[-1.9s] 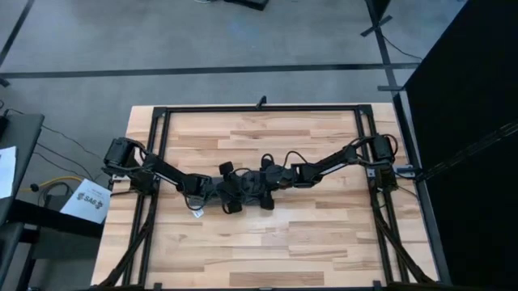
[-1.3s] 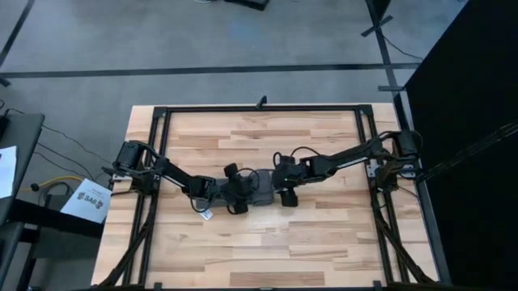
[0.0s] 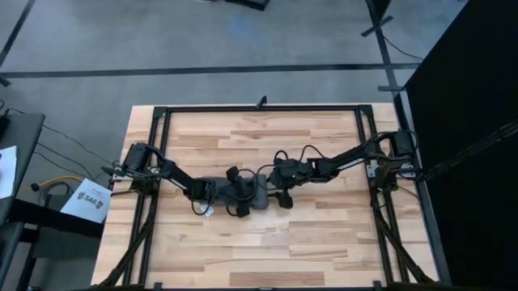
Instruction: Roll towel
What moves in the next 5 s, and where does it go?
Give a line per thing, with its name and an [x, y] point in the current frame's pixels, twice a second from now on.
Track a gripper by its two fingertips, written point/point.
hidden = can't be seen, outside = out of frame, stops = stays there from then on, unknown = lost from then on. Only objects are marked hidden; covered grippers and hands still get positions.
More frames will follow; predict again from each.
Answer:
gray towel: [235, 192] [238, 192] [245, 191] [245, 190] [245, 190] [243, 189] [241, 188] [238, 188] [236, 189] stops
left gripper: [254, 197]/[253, 185] [255, 197]/[253, 185] [265, 196]/[263, 184] [265, 196]/[263, 184] [264, 196]/[262, 184] [263, 196]/[260, 182] [260, 195]/[257, 180] [255, 195]/[253, 180] [253, 195]/[250, 179] [251, 196]/[248, 179] [244, 197]/[241, 180]
right gripper: [262, 179]/[265, 196] [270, 181]/[272, 198] [274, 181]/[276, 198] [272, 181]/[274, 197] [270, 181]/[272, 196] [268, 180]/[270, 195] [267, 181]/[269, 195] [261, 180]/[263, 194] [257, 180]/[258, 194] [253, 180]/[254, 195] [251, 179]/[253, 193]

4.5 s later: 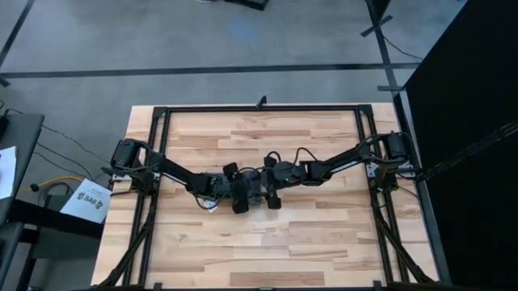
left gripper: [251, 196]/[248, 179] [244, 197]/[241, 180] [237, 198]/[234, 181] [240, 198]/[238, 182] [250, 198]/[248, 182] [257, 197]/[255, 183] [260, 197]/[258, 183] [257, 197]/[255, 183] [254, 198]/[252, 183] [251, 198]/[250, 184] [248, 197]/[246, 182]
right gripper: [253, 180]/[254, 195] [251, 179]/[253, 193] [250, 177]/[251, 192] [255, 179]/[257, 195] [265, 183]/[266, 200] [271, 185]/[272, 201] [270, 182]/[271, 198] [265, 180]/[266, 195] [257, 179]/[258, 195] [252, 179]/[253, 194] [251, 179]/[252, 193]

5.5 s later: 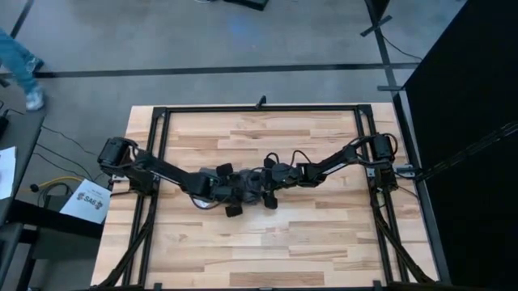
gray towel: [231, 186] [231, 185] [230, 184] [229, 183] [238, 183] [241, 183] [244, 183] [252, 180] [260, 178] stops
left gripper: [247, 196]/[244, 180] [248, 193]/[244, 178] [243, 190]/[240, 178] [239, 186]/[236, 175] [245, 186]/[242, 176] [248, 187]/[244, 177] [250, 187]/[247, 176] [259, 184]/[255, 174] [267, 182]/[264, 171] [267, 181]/[264, 169] [261, 182]/[257, 169]
right gripper: [251, 179]/[252, 193] [251, 179]/[252, 193] [255, 173]/[257, 193] [257, 177]/[258, 198] [258, 175]/[259, 196] [263, 171]/[265, 192] [270, 167]/[272, 189] [276, 166]/[278, 187] [281, 165]/[283, 184] stops

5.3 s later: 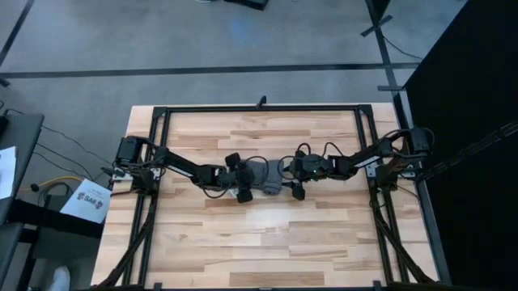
right gripper: [279, 169]/[280, 184] [275, 169]/[277, 183] [270, 171]/[271, 184] [265, 171]/[267, 184] [263, 172]/[265, 186] [261, 174]/[264, 188] [261, 175]/[264, 188] [262, 174]/[264, 188] [264, 171]/[266, 187] stops

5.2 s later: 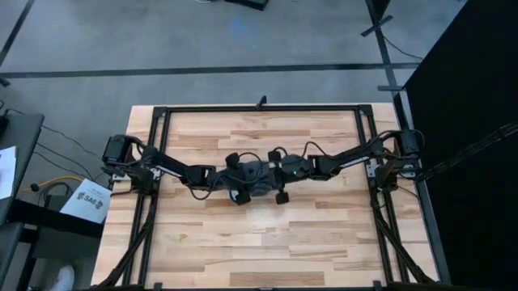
left gripper: [254, 184]/[250, 169] [247, 183]/[243, 169] [240, 183]/[237, 171] [243, 182]/[240, 173] [244, 183]/[241, 175] [244, 184]/[240, 175] [244, 184]/[240, 175] [239, 186]/[235, 174] [235, 188]/[232, 173] [246, 177]/[242, 164] [259, 169]/[257, 158]
right gripper: [261, 169]/[262, 186] [255, 170]/[260, 183] [252, 172]/[258, 183] [252, 172]/[258, 182] [253, 172]/[259, 181] [257, 171]/[263, 180] [259, 170]/[265, 179] [260, 172]/[267, 181] [261, 174]/[268, 183] [261, 170]/[269, 178] [264, 167]/[271, 177]

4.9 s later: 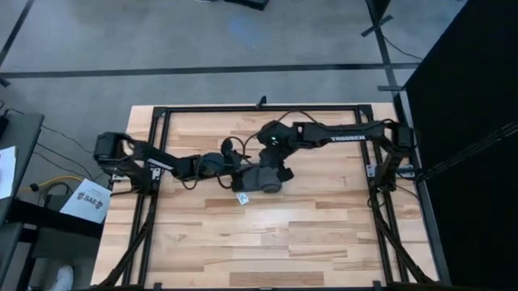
gray towel: [258, 178] [260, 178] [260, 178] [259, 178] [258, 178] [258, 179] [264, 177] [270, 178] [272, 178] [274, 176] [276, 175]
left gripper: [255, 167]/[252, 156] [272, 175]/[270, 162] [271, 177]/[269, 164] [265, 178]/[264, 166] [260, 179]/[259, 169] [255, 180]/[255, 171] [262, 179]/[262, 170] [267, 180]/[268, 171] [269, 181]/[270, 172] [272, 180]/[272, 171] [274, 179]/[274, 171]
right gripper: [262, 166]/[270, 175] [270, 169]/[272, 184] [270, 168]/[270, 185] [273, 167]/[272, 185] [276, 165]/[276, 186] [280, 164]/[279, 185] [283, 164]/[283, 182] [286, 164]/[286, 181] stops

